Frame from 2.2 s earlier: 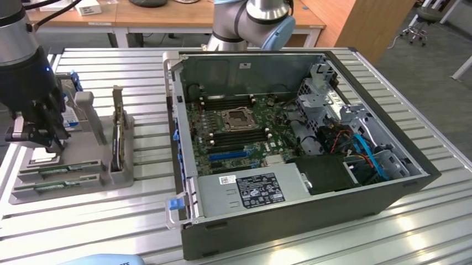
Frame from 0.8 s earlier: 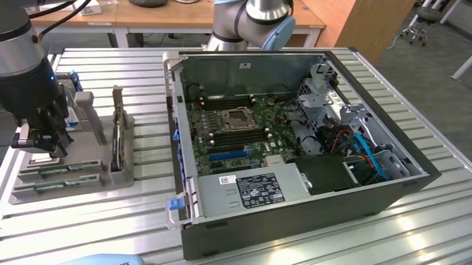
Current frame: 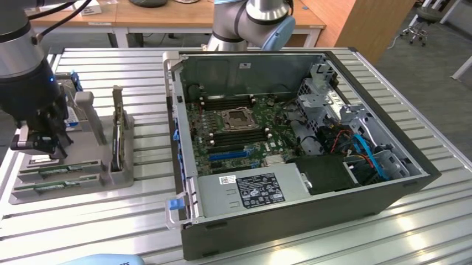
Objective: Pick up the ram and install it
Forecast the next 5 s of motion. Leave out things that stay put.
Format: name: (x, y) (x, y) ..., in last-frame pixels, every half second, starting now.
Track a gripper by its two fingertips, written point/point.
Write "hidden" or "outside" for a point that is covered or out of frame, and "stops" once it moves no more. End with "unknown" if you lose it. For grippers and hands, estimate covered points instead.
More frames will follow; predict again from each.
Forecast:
gripper: (64, 145)/(60, 157) (63, 148)/(59, 159) (63, 151)/(58, 163) (62, 154)/(57, 166) (62, 154)/(57, 167) (62, 155)/(58, 168) (62, 156)/(58, 168) (63, 157)/(59, 170) (64, 159)/(61, 171) (65, 161)/(62, 173) (66, 163)/(63, 175)

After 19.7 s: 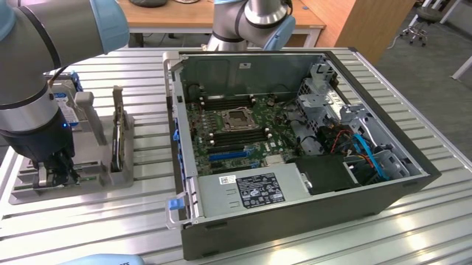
green RAM stick: (57, 185) (57, 185) (56, 184) (56, 184) (56, 184) (56, 183) (55, 182) (54, 181) (52, 178) (50, 176) (49, 174)
gripper: (71, 181)/(71, 182) (71, 181)/(71, 182) (71, 181)/(71, 182) (71, 181)/(71, 182) (71, 181)/(71, 182) (70, 180)/(70, 181) (69, 178)/(69, 179) (67, 176)/(67, 177) (66, 174)/(66, 175) (65, 172)/(65, 173) (63, 170)/(63, 171)

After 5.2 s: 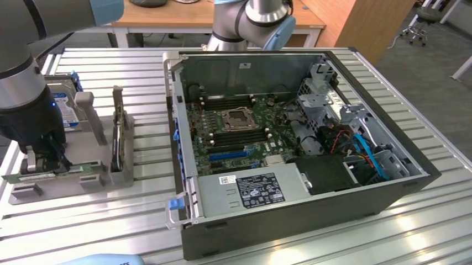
green RAM stick: (48, 174) (46, 172) (45, 170) (43, 167) (41, 164) (39, 160) (36, 157) (34, 153) (32, 149) (29, 145) (27, 142)
gripper: (63, 169)/(63, 170) (62, 167)/(61, 168) (60, 165)/(60, 166) (59, 163)/(58, 164) (57, 160)/(56, 161) (54, 156)/(54, 157) (52, 152)/(51, 153) (49, 148)/(49, 149) (46, 143)/(46, 144) (43, 139)/(43, 140) (41, 135)/(40, 136)

